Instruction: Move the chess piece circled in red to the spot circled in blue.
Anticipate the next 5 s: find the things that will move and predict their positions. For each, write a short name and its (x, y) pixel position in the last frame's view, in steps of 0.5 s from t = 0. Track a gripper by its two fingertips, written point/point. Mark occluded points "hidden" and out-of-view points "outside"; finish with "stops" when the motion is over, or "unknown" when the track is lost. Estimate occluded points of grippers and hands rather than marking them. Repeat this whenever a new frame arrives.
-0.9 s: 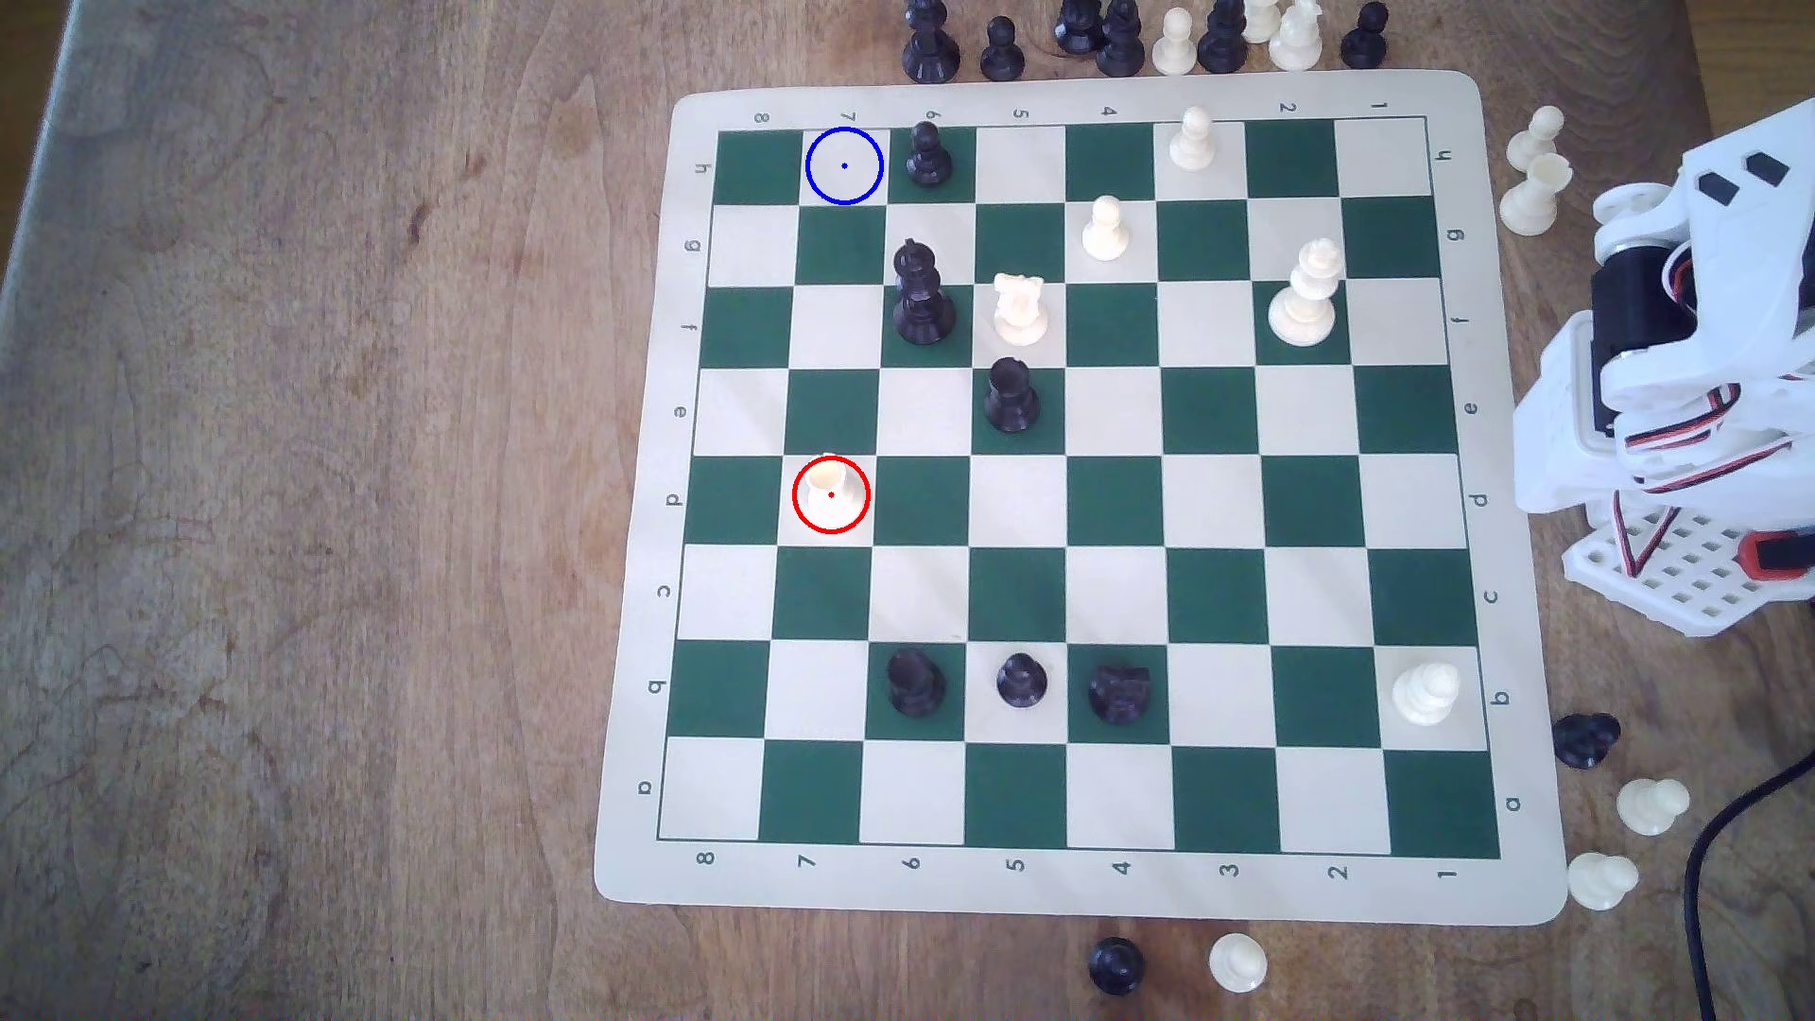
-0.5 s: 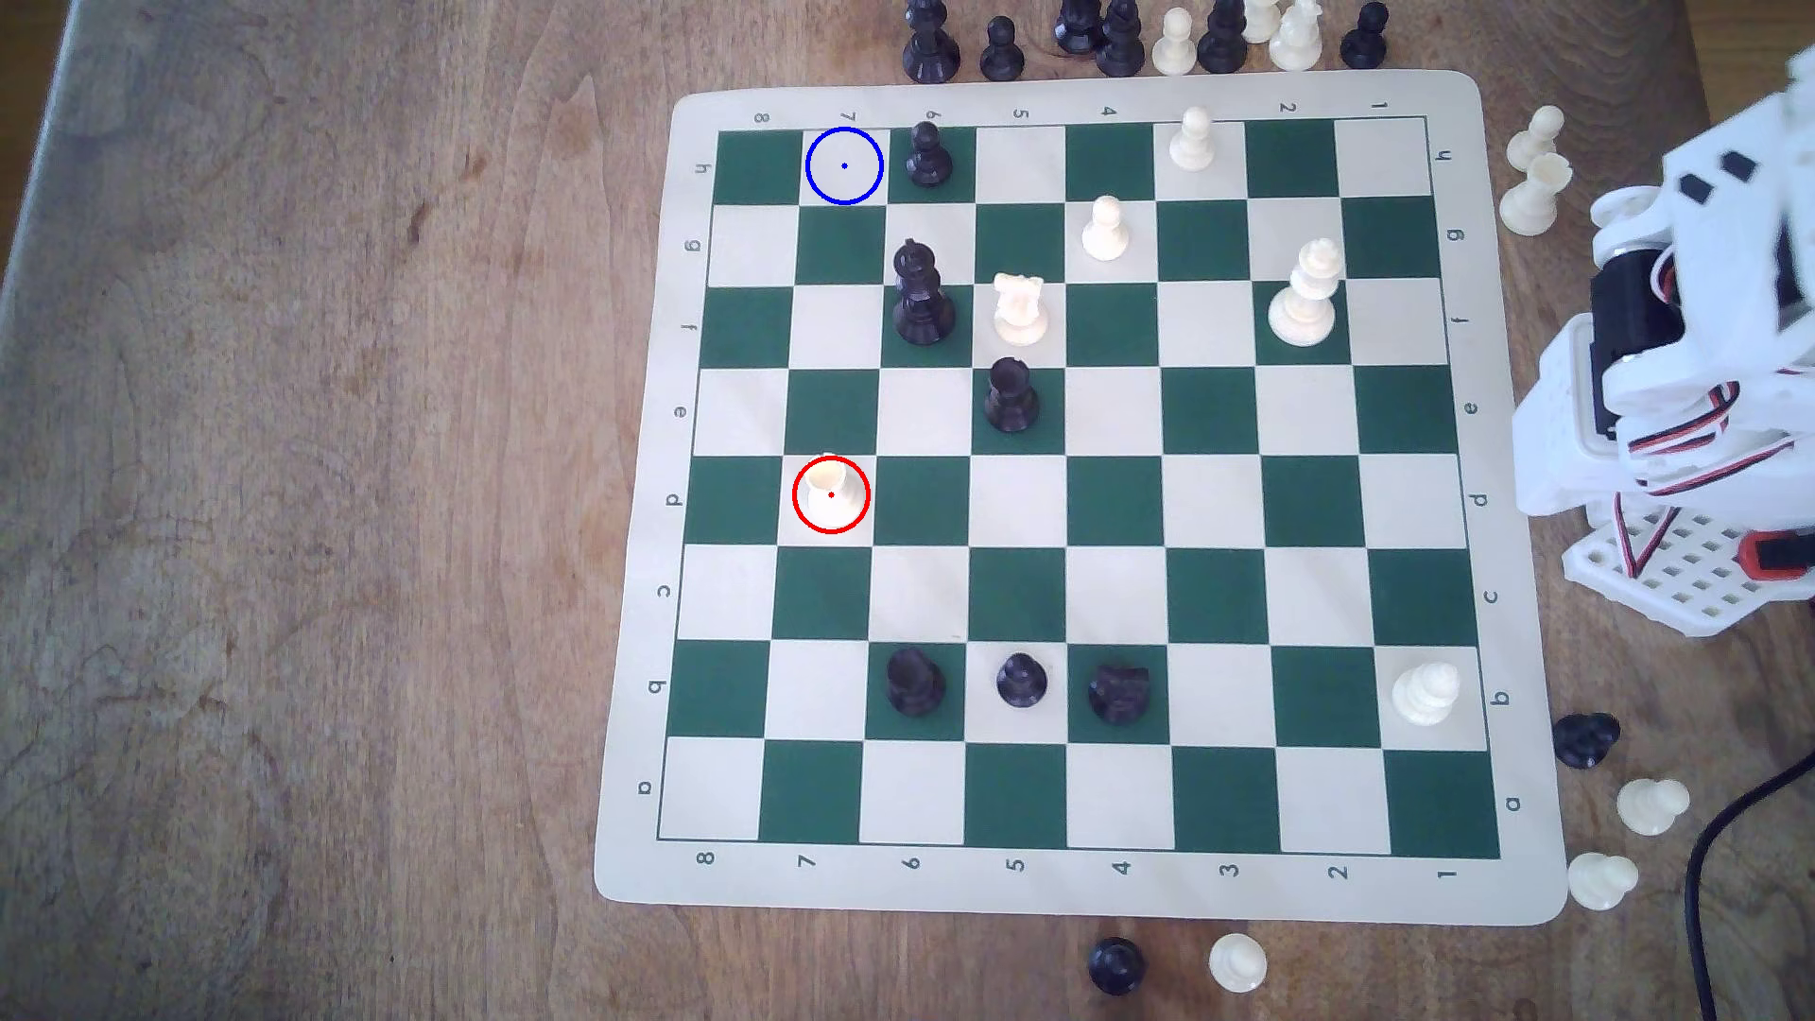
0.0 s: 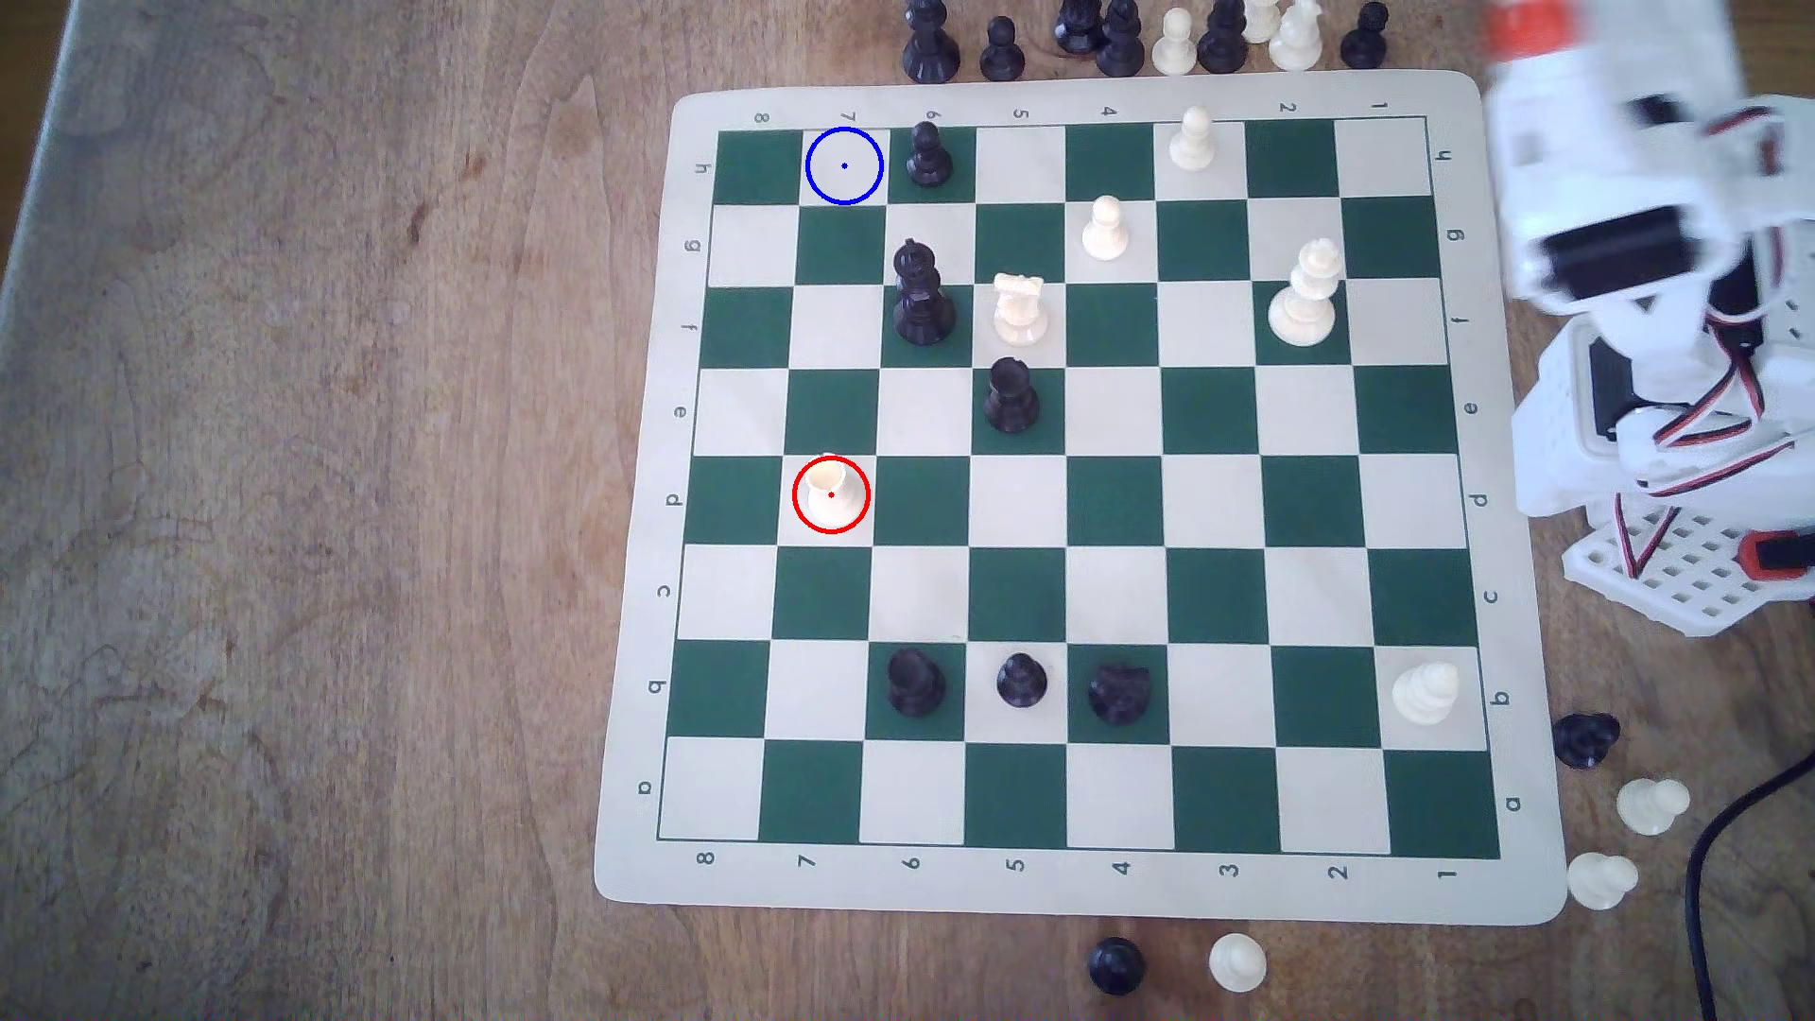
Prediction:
gripper: outside (1071, 197)/(1071, 205) (958, 349)/(958, 358) (853, 420)/(848, 495) (835, 440)/(830, 511) (814, 475)/(809, 541) (827, 482)/(825, 519) (804, 482)/(803, 515) (804, 483)/(803, 505) (805, 402)/(803, 426) (820, 69)/(811, 90)

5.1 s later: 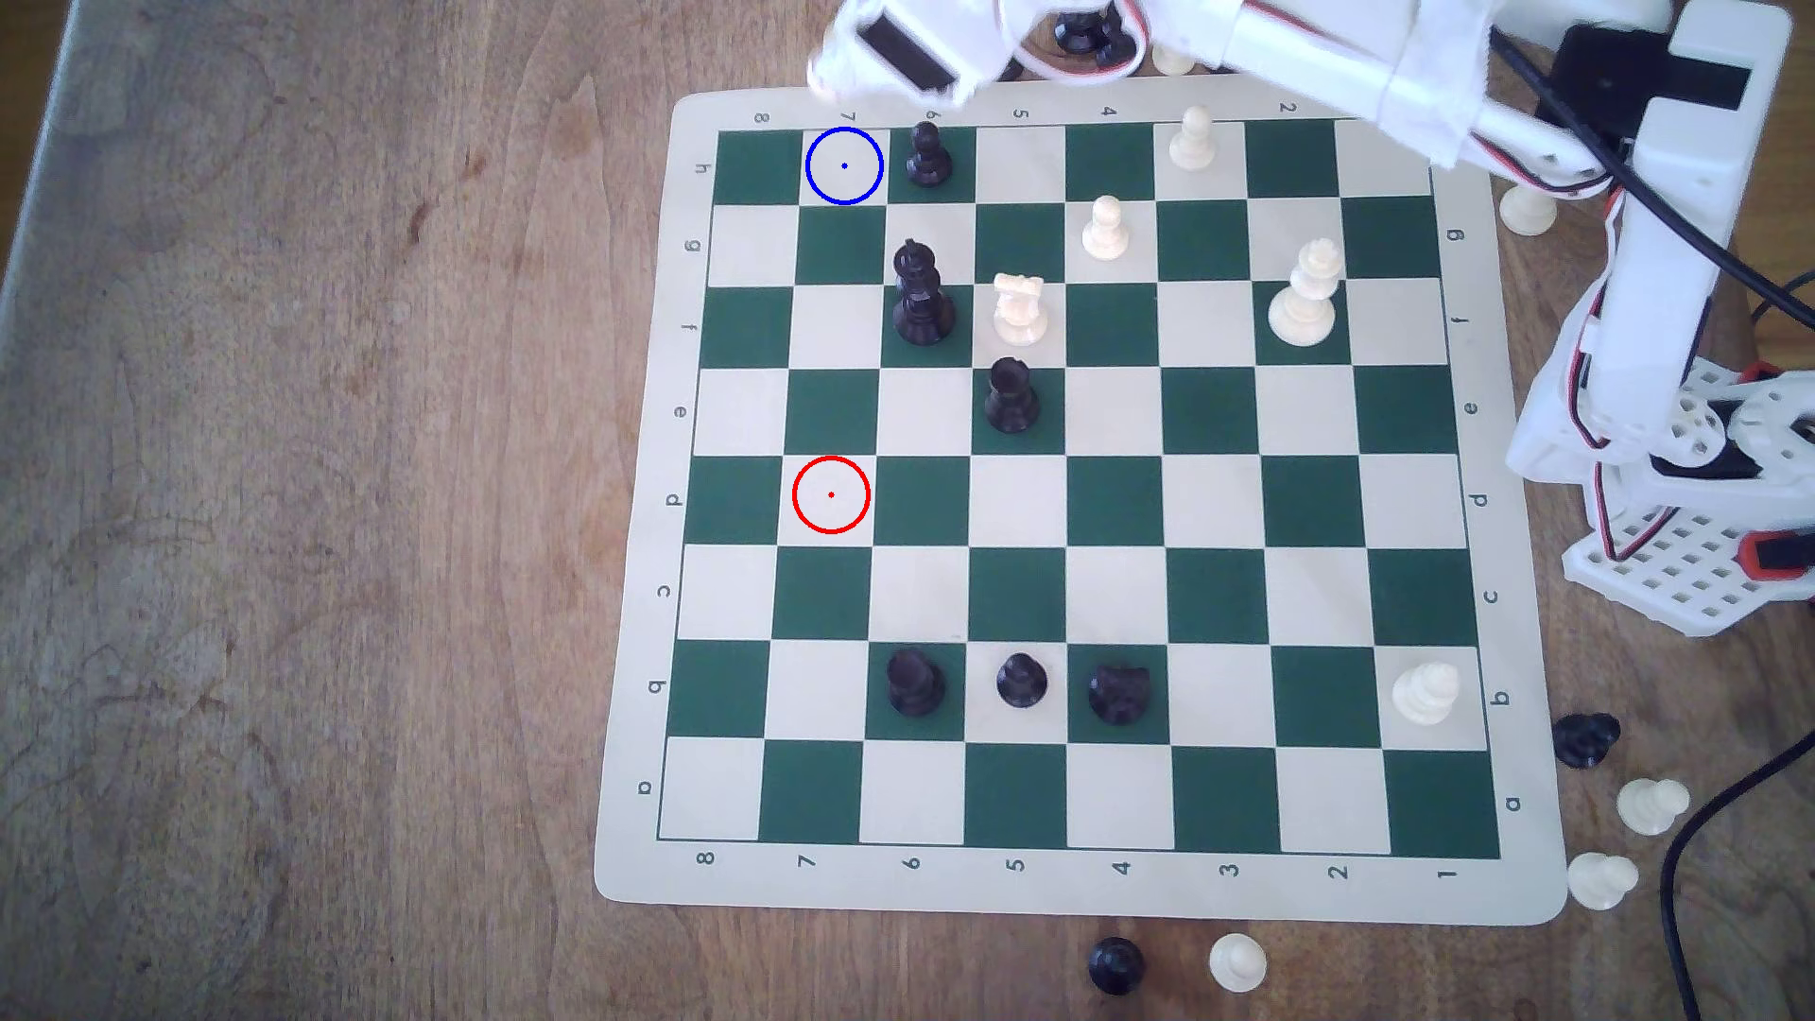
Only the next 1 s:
gripper: (830, 33)/(820, 53) (830, 103)/(821, 122) (829, 121)/(821, 139)

